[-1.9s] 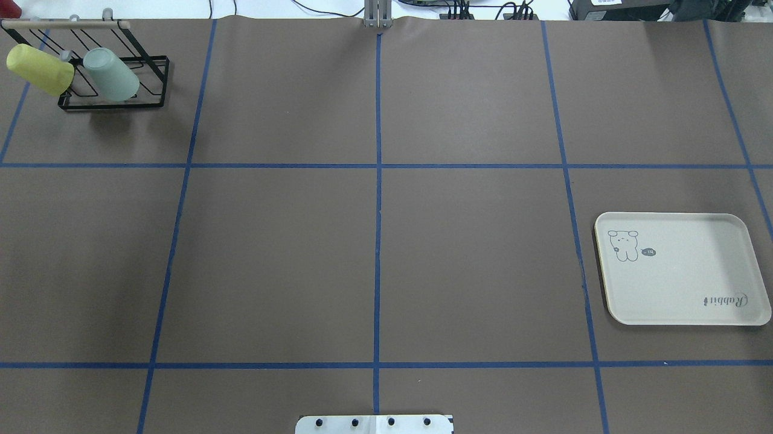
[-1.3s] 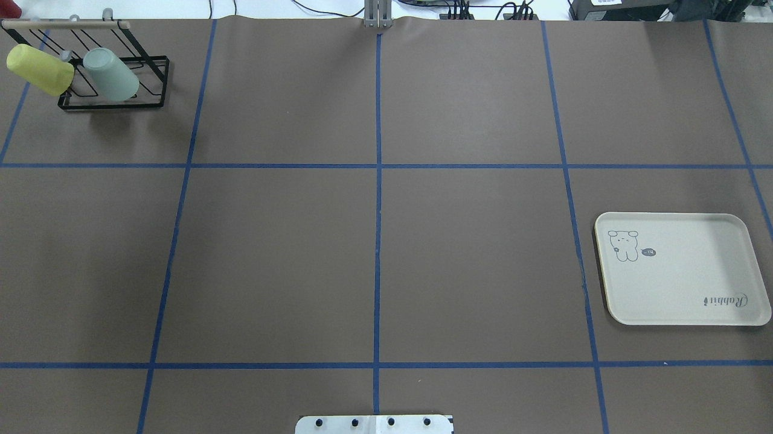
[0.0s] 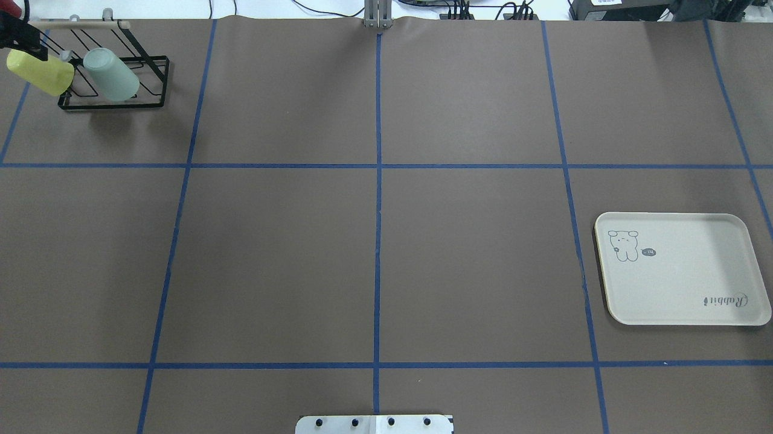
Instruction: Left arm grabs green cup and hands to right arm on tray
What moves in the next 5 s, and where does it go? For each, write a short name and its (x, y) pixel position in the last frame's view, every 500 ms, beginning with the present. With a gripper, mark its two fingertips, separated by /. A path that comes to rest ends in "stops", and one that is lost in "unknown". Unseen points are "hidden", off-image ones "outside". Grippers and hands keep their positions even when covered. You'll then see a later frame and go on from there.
robot's left gripper: outside/(42, 57) (30, 58)/(85, 56) (55, 61)/(106, 57) (67, 69)/(114, 65) (75, 72)/(123, 68) (80, 73)/(126, 69) stops
robot's right gripper: outside outside outside outside outside outside outside (759, 53)/outside (736, 35)/outside (726, 17)/(770, 20) (723, 10)/(768, 14)

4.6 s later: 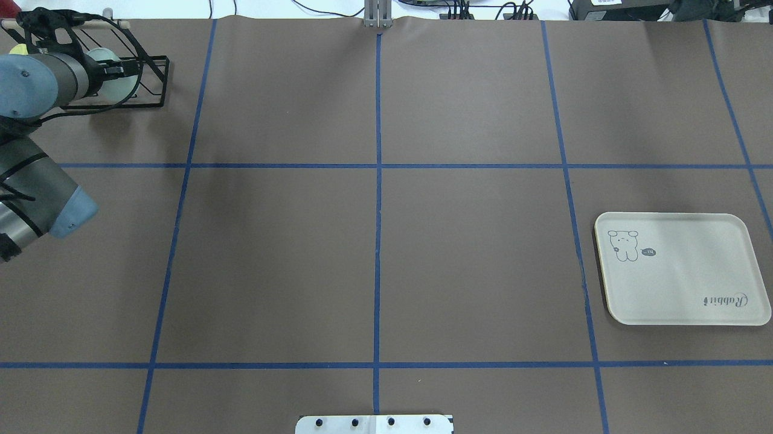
pale green cup: (111, 74) (111, 71) (111, 68) (108, 61) (102, 51) (90, 38) (85, 32) (90, 29) (114, 21) (168, 23) (204, 39)
robot's left gripper: (83, 70)/(129, 67) (84, 69)/(126, 66) (91, 64)/(124, 62) (89, 54)/(122, 53) (84, 44)/(118, 43) (61, 23)/(97, 24) (59, 21)/(96, 22) (63, 16)/(99, 16) (87, 9)/(120, 1) (149, 19)/outside (189, 45)/(211, 18)
robot's right gripper: (725, 15)/(769, 19) (723, 8)/(767, 13) (721, 2)/(766, 5) outside outside outside outside outside/(658, 14) outside/(588, 38) (483, 19)/(504, 71) (420, 64)/(447, 113)

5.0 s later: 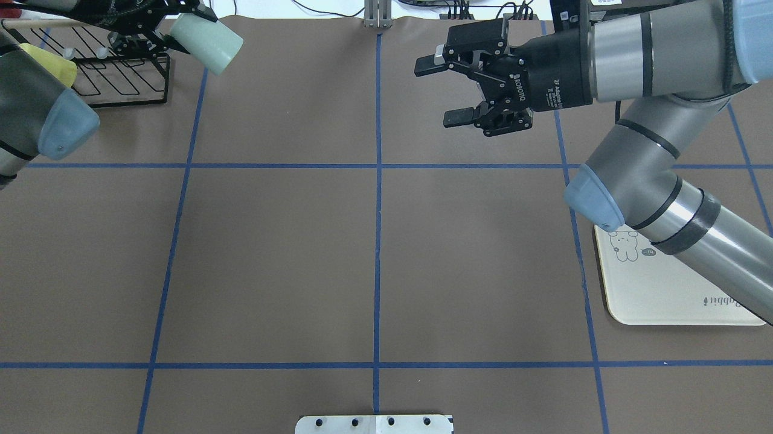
pale green cup: (207, 41) (225, 42) (228, 46) (197, 41) (173, 24) (184, 21) (217, 41) (252, 66) (288, 90) (310, 100) (323, 114)
robot's left gripper: (191, 46)/(214, 19) (214, 53)/(233, 17) (219, 63)/(236, 22) (196, 53)/(198, 4) (174, 49)/outside (188, 45)/outside (223, 69)/(206, 9) (265, 103)/(251, 46) (291, 117)/(278, 62) (311, 125)/(299, 70) (325, 139)/(314, 85)
robot's right gripper: (417, 68)/(443, 116) (391, 104)/(417, 143) (385, 111)/(412, 146) (382, 110)/(409, 144) (381, 108)/(408, 142) (372, 103)/(399, 139) (363, 113)/(387, 144) (362, 115)/(383, 143) (361, 114)/(382, 141) (357, 116)/(378, 143) (357, 118)/(375, 141)

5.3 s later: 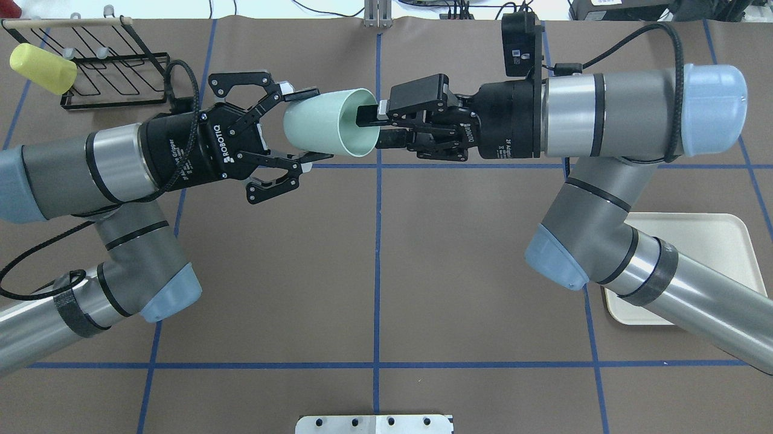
pale green cup: (331, 123) (334, 128) (337, 133) (340, 135) (343, 136) (344, 130) (345, 124) (356, 111) (394, 77) (461, 38) (519, 34)
robot's left gripper: (333, 147)/(321, 94) (335, 151)/(324, 98) (338, 157)/(327, 104) (344, 160)/(333, 107) (344, 162)/(333, 110) (342, 166)/(330, 107) (339, 174)/(323, 100) (335, 175)/(320, 101) (335, 173)/(320, 101) (338, 170)/(329, 105) (330, 146)/(333, 97)
robot's right gripper: (356, 116)/(373, 137) (357, 114)/(372, 135) (358, 119)/(369, 134) (358, 122)/(369, 137) (360, 125)/(367, 135) (358, 126)/(362, 131) (360, 129)/(362, 131) (367, 121)/(369, 123) (418, 74)/(419, 76) (473, 37)/(475, 38) (535, 32)/(537, 33)

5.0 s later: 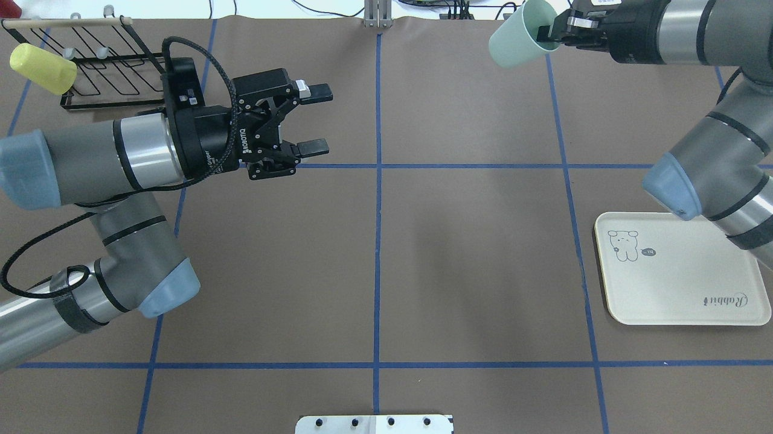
pale green cup: (524, 34) (590, 55) (674, 115) (709, 172) (722, 226) (707, 260) (702, 272) stops
robot's left gripper: (328, 143)/(331, 94) (304, 99)/(321, 59) (272, 74)/(306, 45) (212, 51)/(257, 30) (189, 49)/(236, 31) (183, 54)/(230, 36) (182, 55)/(229, 37) (182, 56)/(229, 39) (181, 57)/(228, 39) (177, 60)/(224, 43) (131, 47)/(181, 38)
robot's right gripper: (541, 33)/(543, 34) (617, 52)/(619, 52) (690, 99)/(693, 98) (722, 175)/(725, 174) (730, 226)/(732, 225) (713, 254)/(715, 253) (709, 263)/(711, 262) (704, 262)/(707, 260) (694, 265)/(721, 247) (725, 244)/(759, 226) (748, 230)/outside

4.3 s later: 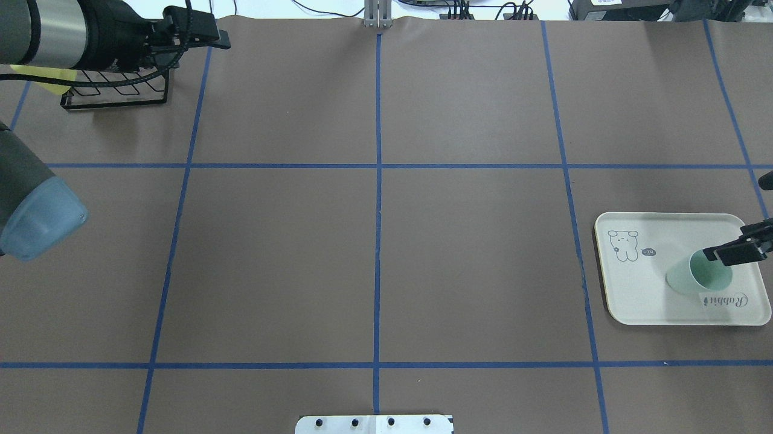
robot's left gripper: (179, 59)/(225, 42) (159, 57)/(207, 43) (51, 28)/(109, 33) outside outside outside outside outside outside stops
robot's right gripper: (709, 253)/(743, 233) (741, 233)/outside outside outside outside outside outside outside outside outside outside

